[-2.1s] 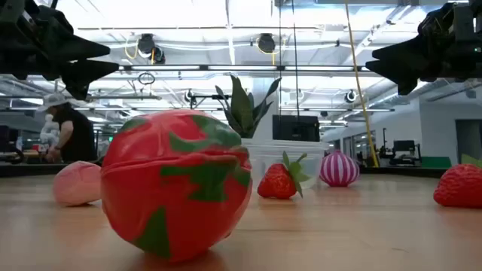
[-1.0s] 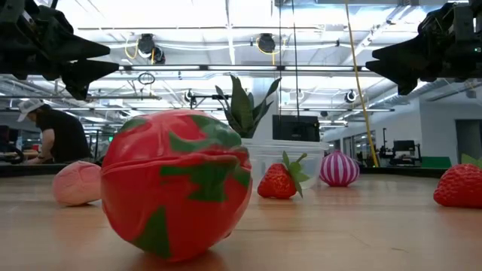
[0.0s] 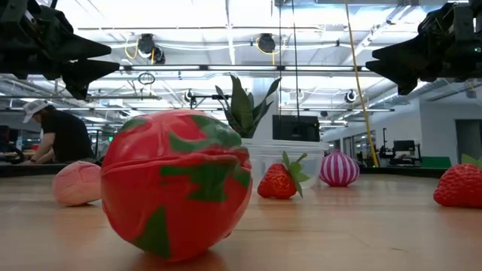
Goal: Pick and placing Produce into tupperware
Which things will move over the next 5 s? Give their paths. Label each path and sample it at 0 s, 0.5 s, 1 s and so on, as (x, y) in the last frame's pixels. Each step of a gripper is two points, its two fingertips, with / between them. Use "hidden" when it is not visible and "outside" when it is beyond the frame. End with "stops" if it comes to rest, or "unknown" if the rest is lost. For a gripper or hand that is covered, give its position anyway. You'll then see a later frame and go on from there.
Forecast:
robot's left gripper: (120, 66)/(111, 51) (120, 64)/(112, 48) outside outside (139, 13)/outside (149, 62)/(151, 56) (160, 90)/(162, 90) (165, 96)/(170, 93) (157, 105)/(178, 98) (156, 136)/(180, 134) (168, 146)/(192, 143)
robot's right gripper: (374, 69)/(368, 78) (374, 57)/(369, 67) outside/(385, 15) outside (352, 14)/(352, 18) (347, 26)/(348, 28) (348, 24)/(349, 27) (350, 26)/(351, 29) (353, 29)/(354, 32) stops

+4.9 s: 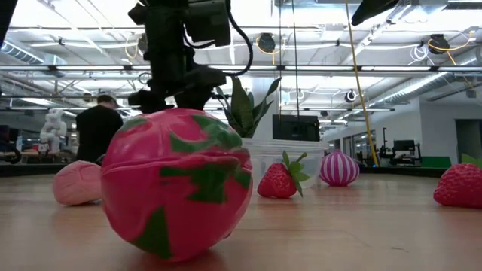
robot's left gripper: (169, 146)/(192, 143) (170, 148)/(193, 146) (172, 167)/(194, 168) (173, 172)/(195, 174) (169, 172)/(186, 175) (180, 158)/(191, 159) (168, 128)/(164, 126) (166, 145)/(158, 148) (166, 157)/(158, 162) (171, 162)/(163, 166) (167, 169)/(159, 173)

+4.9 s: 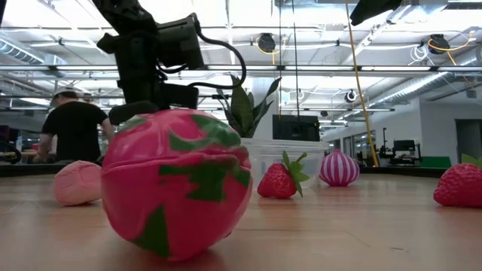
purple toy grapes: hidden hidden hidden hidden hidden (217, 75) (228, 107) (238, 139) (239, 140) (241, 141) (247, 152)
robot's left gripper: (166, 169)/(158, 174) (170, 168)/(163, 173) (170, 167)/(165, 172) (170, 165)/(167, 169) (196, 109)/(196, 108) (231, 70)/(231, 54) (246, 119)/(250, 109) (242, 145)/(248, 139) stops
robot's right gripper: (352, 28)/(354, 32) (352, 28)/(354, 32) (352, 28)/(354, 32) (352, 28)/(354, 32) (352, 28)/(354, 32) (353, 38)/(355, 41) (349, 35)/(351, 38) stops

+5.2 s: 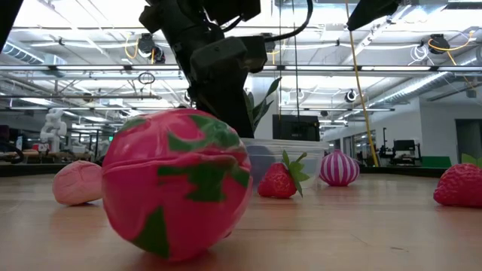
robot's left gripper: (244, 146)/(251, 139) (260, 94)/(264, 90) (255, 113)/(264, 103) (265, 146)/(274, 143) (266, 150)/(275, 149) (267, 151)/(277, 150) (269, 161)/(279, 162) (271, 166)/(281, 168) (275, 172)/(285, 175) stops

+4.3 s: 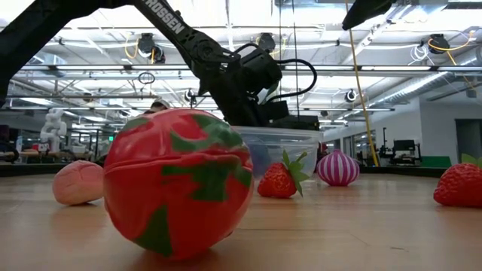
robot's left gripper: (274, 172)/(285, 175) (274, 172)/(285, 175) (270, 175)/(282, 175) (275, 160)/(288, 159) (264, 164)/(277, 165) (259, 159)/(272, 161) (246, 157)/(258, 160) (247, 162)/(260, 164) (249, 173)/(262, 176) (250, 173)/(260, 176) (254, 173)/(259, 175)
robot's right gripper: (344, 33)/(345, 37) (344, 33)/(345, 37) (344, 33)/(345, 37) (345, 39)/(346, 42) (346, 57)/(346, 59) stops

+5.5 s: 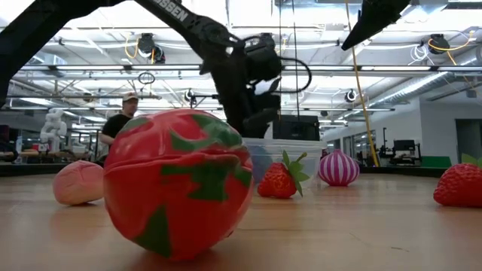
small pink toy produce: hidden (266, 130) (251, 87) (243, 77) (224, 113) hidden hidden hidden hidden hidden hidden
pink and green toy dragon fruit: (178, 184) (177, 184) (175, 185) (158, 187) (160, 186) (158, 187) (161, 186) (154, 187) (154, 187) (159, 187) (158, 187)
robot's left gripper: (260, 160)/(265, 161) (265, 133)/(269, 133) (248, 92)/(251, 90) (242, 66)/(246, 61) (220, 125)/(224, 125) (216, 147)/(219, 147) (214, 147)/(218, 148) (214, 147)/(219, 148) (211, 86)/(214, 79) (157, 38)/(158, 30) (135, 40)/(135, 36)
robot's right gripper: (344, 56)/(344, 57) (346, 57)/(345, 58) (348, 59)/(348, 59) (348, 58)/(348, 59) (348, 58)/(348, 59) (348, 58)/(348, 59) (350, 59)/(350, 60) (349, 59)/(350, 60) (349, 59)/(349, 60) (346, 48)/(345, 54) (336, 49)/(330, 57)

